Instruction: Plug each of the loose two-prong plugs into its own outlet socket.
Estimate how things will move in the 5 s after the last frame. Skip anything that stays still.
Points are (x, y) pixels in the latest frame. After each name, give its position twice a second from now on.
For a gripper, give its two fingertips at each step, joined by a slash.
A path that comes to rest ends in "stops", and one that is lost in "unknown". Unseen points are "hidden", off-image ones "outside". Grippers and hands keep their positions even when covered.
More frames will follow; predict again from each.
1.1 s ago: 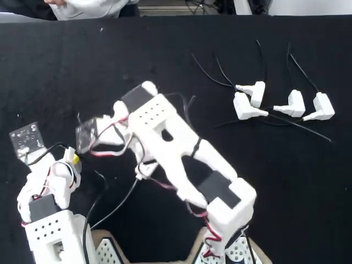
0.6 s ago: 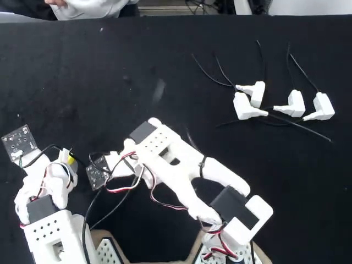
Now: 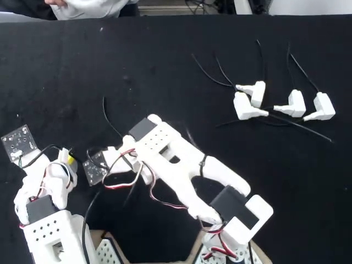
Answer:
white plug with black wires: (141, 158) (141, 158) (149, 155) (156, 158) (162, 154) (183, 125) (207, 97) (222, 107) (222, 113) stops
left gripper: (71, 166)/(66, 172) (71, 166)/(66, 172) (71, 166)/(66, 172) (71, 166)/(66, 172) (71, 166)/(66, 172) (71, 166)/(66, 172) (71, 166)/(66, 172) (71, 166)/(66, 172) (74, 165)/(68, 170) (80, 162)/(73, 165) (85, 163)/(78, 165)
right gripper: (146, 156)/(142, 168) (146, 154)/(142, 166) (153, 149)/(149, 161) (160, 152)/(155, 164) (166, 148)/(161, 160) (190, 119)/(185, 131) (215, 92)/(206, 103) (229, 100)/(220, 113) (239, 104)/(226, 116) (258, 106)/(244, 113) (265, 118)/(250, 122)

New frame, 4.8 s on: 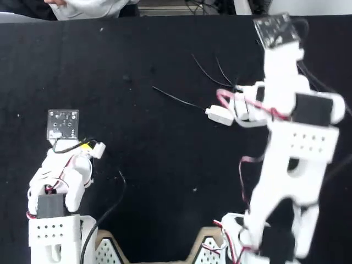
left gripper: (84, 160)/(76, 162) (87, 167)/(80, 169) (91, 174)/(83, 176) (93, 180)/(86, 183) (92, 185)/(85, 187) (88, 186)/(80, 189) (82, 185)/(75, 189) stops
right gripper: (269, 108)/(254, 112) (258, 134)/(244, 137) (246, 160)/(233, 162) (236, 182)/(225, 182) (235, 186)/(225, 186) stops

